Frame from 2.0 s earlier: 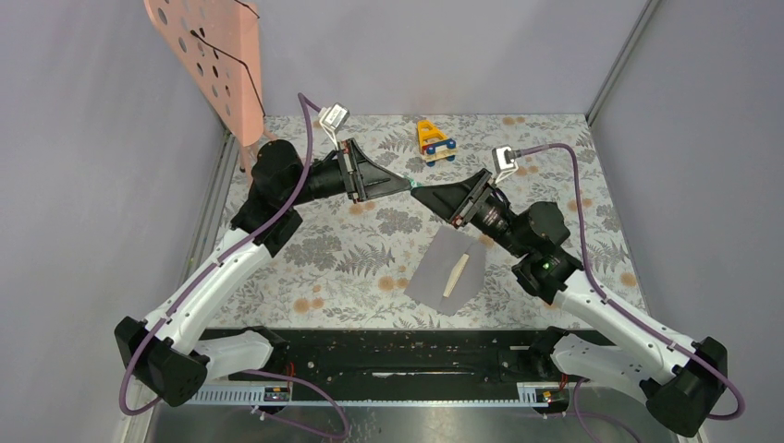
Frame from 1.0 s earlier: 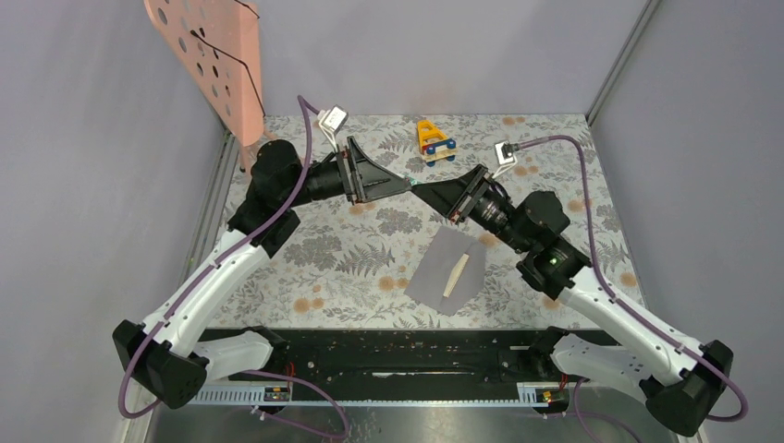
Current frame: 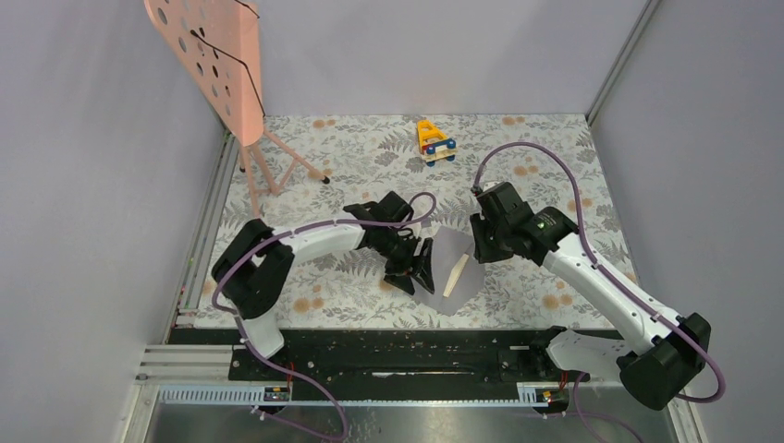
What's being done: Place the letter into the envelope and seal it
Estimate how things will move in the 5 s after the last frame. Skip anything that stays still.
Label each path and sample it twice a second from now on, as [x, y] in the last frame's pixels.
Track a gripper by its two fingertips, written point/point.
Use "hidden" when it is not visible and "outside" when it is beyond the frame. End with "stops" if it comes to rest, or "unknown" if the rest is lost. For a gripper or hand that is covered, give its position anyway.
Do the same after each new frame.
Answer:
robot's left gripper: [415, 292]/[433, 291] [412, 284]/[429, 278] [401, 248]/[415, 240] [417, 259]/[425, 254] [420, 250]/[427, 245] [419, 252]/[426, 248] [415, 258]/[422, 254] stops
robot's right gripper: [477, 255]/[485, 254] [470, 260]/[477, 258] [463, 261]/[470, 259] [447, 260]/[455, 258] [449, 260]/[457, 260] [445, 256]/[452, 256] [441, 262]/[449, 261] [440, 266]/[447, 266] [442, 266]/[450, 266] [450, 265]/[457, 265] [449, 264]/[457, 263]

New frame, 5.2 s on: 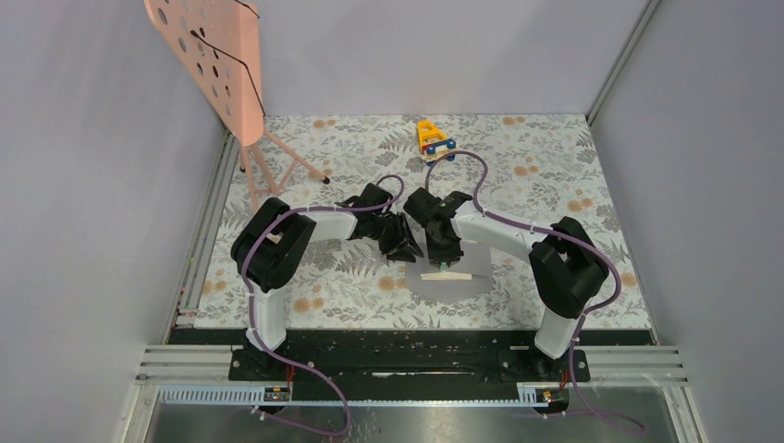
green and white glue stick: [443, 263] [444, 262] [445, 261] [447, 261] [454, 263] [460, 262] [447, 262] [458, 260] [462, 254] [463, 247] [464, 240]
robot's right gripper: [440, 265]/[448, 264] [443, 265]/[450, 265] [455, 264]/[462, 264] [437, 263]/[445, 262] [448, 265]/[456, 265] [457, 264]/[464, 264] [442, 264]/[450, 264] [457, 262]/[464, 262] [447, 262]/[454, 262] [451, 265]/[458, 265] [460, 250]/[467, 250]

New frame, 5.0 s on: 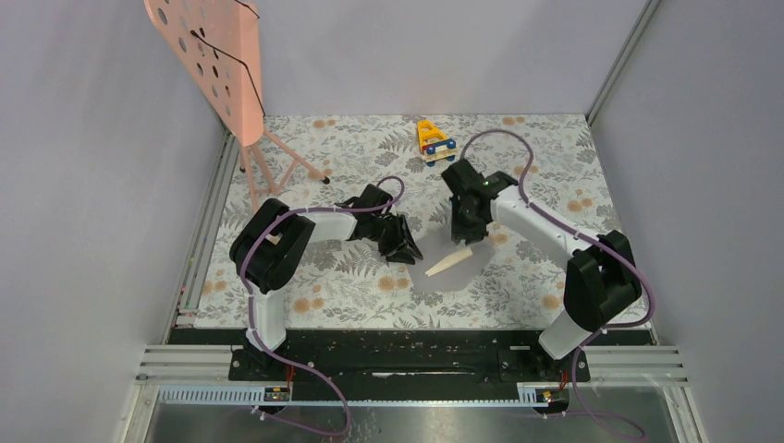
green and white glue stick: [464, 240] [459, 224] [453, 208] [447, 193] [449, 200] [450, 206] [445, 204] [441, 203] [437, 205] stops
robot's left gripper: [414, 262]/[422, 258] [410, 266]/[417, 262] [404, 260]/[413, 256] [397, 243]/[407, 238] [396, 246]/[406, 241] stops
robot's right gripper: [458, 242]/[466, 243] [449, 211]/[456, 212] [449, 219]/[454, 222] [445, 189]/[446, 195] [447, 196]/[448, 202] [447, 201]/[448, 207] [470, 199]/[474, 204] [437, 203]/[440, 208] [432, 200]/[435, 205] [435, 207]/[437, 212] [436, 206]/[438, 212]

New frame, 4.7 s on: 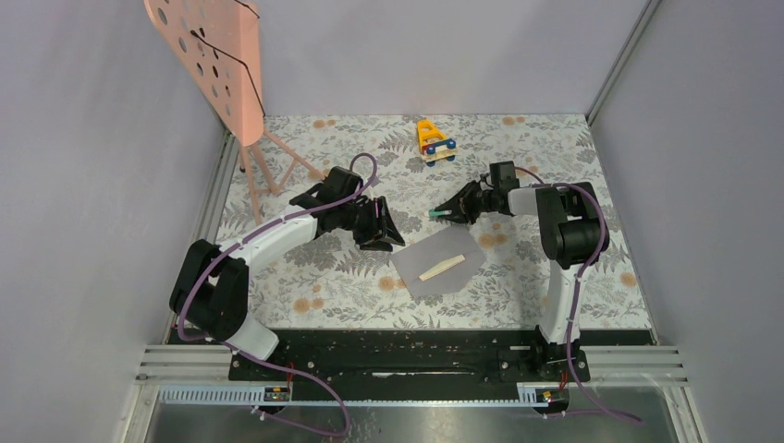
green and white glue stick: [440, 213] [439, 208] [449, 199] [455, 175] [458, 162] stops
robot's left gripper: [392, 248]/[404, 243] [392, 248]/[403, 243] [391, 248]/[403, 243] [391, 248]/[403, 243] [391, 248]/[403, 243] [398, 241]/[410, 236] [416, 249]/[428, 244] stops
robot's right gripper: [436, 210]/[439, 215] [437, 204]/[439, 210] [438, 206]/[442, 218] [441, 204]/[446, 216] [446, 169]/[451, 181] [476, 231]/[487, 242] [464, 277]/[478, 297] [455, 258]/[467, 278] [454, 252]/[463, 271] [460, 252]/[471, 270] [465, 246]/[481, 263]

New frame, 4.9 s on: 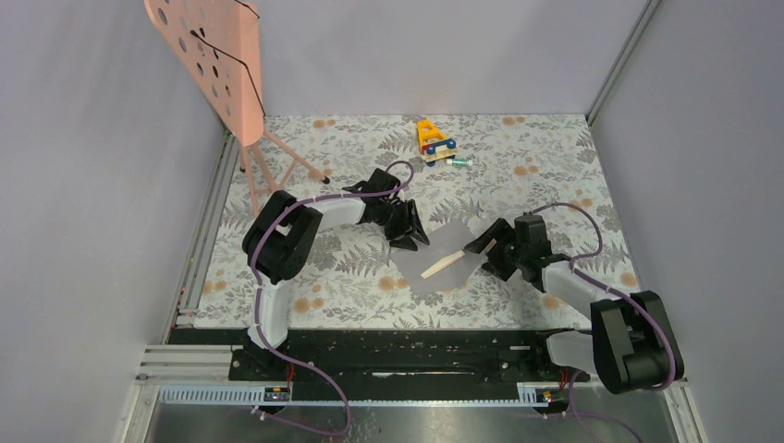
robot's right gripper: [467, 247]/[483, 265] [461, 246]/[473, 264] [458, 238]/[466, 256] [468, 247]/[486, 266] [465, 243]/[479, 263] [466, 233]/[478, 250] [464, 230]/[476, 246] [460, 231]/[469, 247] [459, 230]/[467, 244] [456, 234]/[463, 250] [466, 265]/[481, 287]

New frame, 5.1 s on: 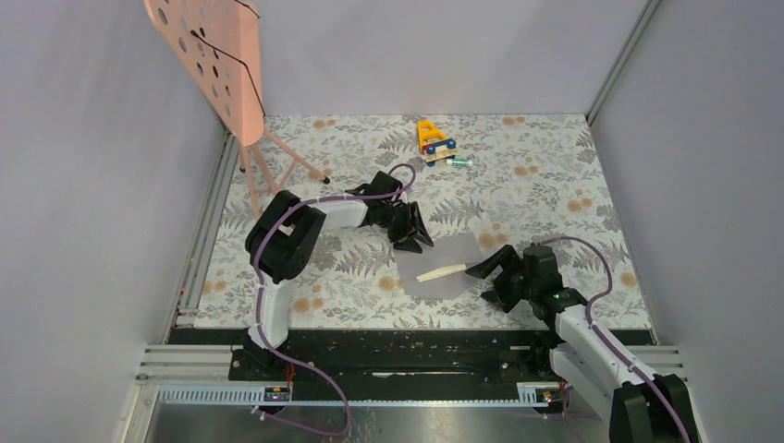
robot's left gripper: [421, 252]/[432, 246] [422, 252]/[432, 246] [422, 252]/[432, 246] [422, 252]/[433, 246] [422, 252]/[432, 246] [415, 261]/[426, 255] [429, 278]/[440, 271] [423, 271]/[433, 263] stops
robot's right gripper: [467, 271]/[481, 293] [464, 256]/[477, 277] [464, 249]/[476, 269] [457, 242]/[469, 263] [443, 241]/[456, 260] [441, 238]/[455, 258] [440, 236]/[453, 257] [446, 254]/[446, 254] [430, 254]/[430, 254] [442, 253]/[442, 253] [431, 255]/[431, 255]

